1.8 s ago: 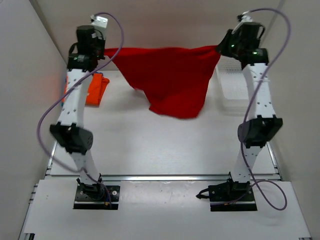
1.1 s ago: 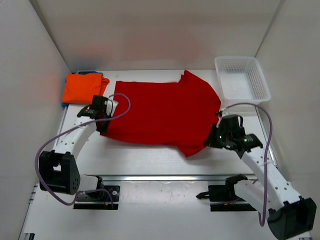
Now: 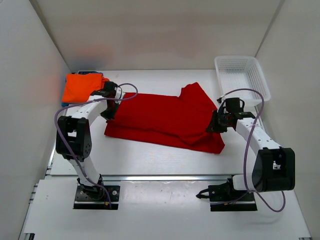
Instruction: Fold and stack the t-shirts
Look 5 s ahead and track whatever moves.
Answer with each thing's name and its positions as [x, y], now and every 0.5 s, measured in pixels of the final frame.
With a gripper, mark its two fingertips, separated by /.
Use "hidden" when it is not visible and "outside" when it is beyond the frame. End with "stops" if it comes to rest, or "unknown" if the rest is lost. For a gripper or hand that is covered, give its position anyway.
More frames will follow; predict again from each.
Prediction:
red t-shirt: [167, 121] [166, 119] [163, 127] [164, 126] [165, 121] [165, 120] [165, 120] [165, 120] [165, 120] [166, 121] [165, 128]
left gripper: [106, 121]/[109, 121] [104, 122]/[106, 123] [99, 151]/[101, 151] [97, 151]/[99, 151] [100, 135]/[102, 135] [101, 130]/[104, 130] [95, 121]/[106, 124] [94, 132]/[109, 136] [101, 142]/[110, 144] [105, 144]/[108, 145] [96, 151]/[106, 154]
right gripper: [206, 130]/[207, 131] [206, 126]/[207, 127] [205, 148]/[206, 150] [207, 146]/[208, 148] [204, 128]/[205, 129] [204, 124]/[205, 126] [207, 120]/[214, 122] [211, 136]/[223, 139] [211, 145]/[221, 151] [217, 146]/[219, 148] [220, 147]/[224, 150]

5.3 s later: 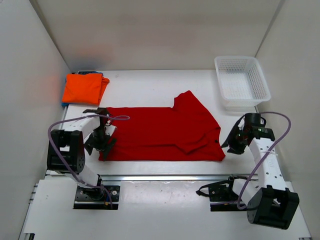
left gripper: [90, 155]/[105, 159] [89, 132]/[101, 141] [87, 134]/[103, 141] [87, 135]/[103, 141] [88, 136]/[104, 142] [93, 131]/[109, 136] [132, 110]/[145, 118] [169, 124]/[180, 133] [173, 126]/[182, 133] [177, 129]/[180, 131] [177, 129]/[179, 130]
right gripper: [221, 147]/[227, 152] [192, 151]/[202, 156] [189, 145]/[197, 151] [189, 137]/[193, 140] [188, 126]/[190, 127] [184, 116]/[190, 119] [199, 116]/[206, 119] [199, 122]/[204, 125] [198, 125]/[203, 127] [199, 125]/[202, 127] [199, 122]/[200, 123]

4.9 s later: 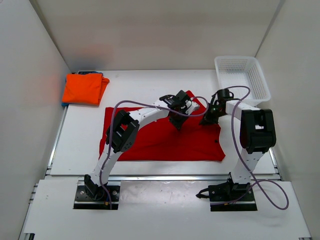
red t-shirt: [164, 132] [163, 131] [163, 131] [163, 131] [163, 131] [164, 132] [165, 133] [166, 134] [166, 138] [166, 141] [166, 143]
left gripper: [178, 130]/[179, 130] [174, 127]/[176, 128] [165, 122]/[177, 130] [144, 122]/[158, 127] [90, 136]/[108, 138] [89, 144]/[106, 145] [93, 151]/[108, 152] [97, 158]/[110, 158] [95, 160]/[109, 162] [92, 163]/[107, 165] [86, 153]/[103, 155]
right gripper: [199, 124]/[201, 125] [195, 117]/[197, 118] [197, 115]/[204, 118] [210, 128]/[220, 133] [212, 149]/[221, 156] [214, 153]/[221, 158] [216, 156]/[220, 159] [219, 158]/[220, 159] [220, 154]/[225, 159] [221, 151]/[230, 158] [207, 124]/[220, 130]

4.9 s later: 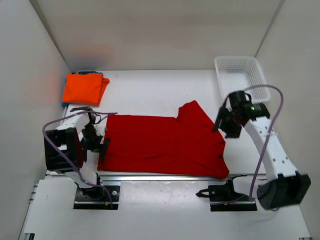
red t-shirt: [166, 143] [166, 143] [166, 143] [165, 143] [164, 143] [163, 143] [162, 151] [162, 152] [161, 151] stops
left gripper: [85, 161]/[102, 163] [90, 120]/[107, 121] [98, 112]/[113, 112] [102, 119]/[113, 118] [107, 117]/[109, 117] [107, 114]/[109, 114] [106, 131]/[108, 131] [105, 136]/[107, 136] [109, 125]/[111, 125] [108, 130]/[110, 130] [107, 135]/[109, 135]
right gripper: [213, 131]/[226, 137] [184, 96]/[196, 97] [188, 103]/[200, 104] [191, 104]/[195, 104] [191, 105]/[192, 105] [191, 108]/[192, 109] [200, 138]/[201, 140] [199, 144]/[200, 146] [203, 140]/[204, 141] [202, 133]/[203, 135] [202, 143]/[203, 144]

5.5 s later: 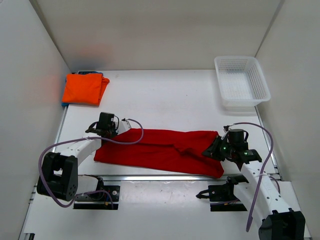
left gripper: [106, 140]/[107, 140] [103, 138]/[113, 132] [97, 127]/[109, 132] [101, 131]/[108, 133] [105, 131]/[107, 132] [105, 131]/[107, 132] [105, 131]/[107, 132] [103, 130]/[108, 131] [101, 129]/[109, 130] stops
right gripper: [202, 153]/[203, 155] [202, 148]/[208, 152] [182, 148]/[192, 147] [176, 148]/[183, 145] [176, 155]/[181, 152] [179, 155]/[182, 153] [179, 153]/[181, 152] [185, 149]/[189, 149] [195, 144]/[202, 146] [204, 138]/[214, 142] [203, 137]/[213, 141]

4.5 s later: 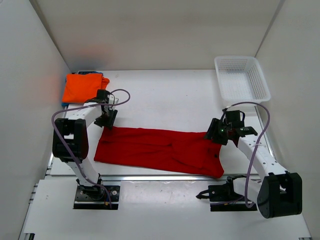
left gripper: [99, 127]/[110, 130] [100, 129]/[110, 132] [103, 131]/[109, 132] [105, 131]/[108, 132] [106, 130]/[108, 130] [100, 127]/[106, 126] [110, 129]/[113, 129] stops
right gripper: [204, 139]/[214, 143] [203, 137]/[213, 141] [204, 137]/[211, 141] [210, 137]/[211, 139] [212, 143]/[214, 145] [209, 141]/[210, 142] [210, 141]/[211, 142] [213, 139]/[215, 140] [207, 143]/[213, 148] [201, 156]/[207, 161] [202, 162]/[206, 166]

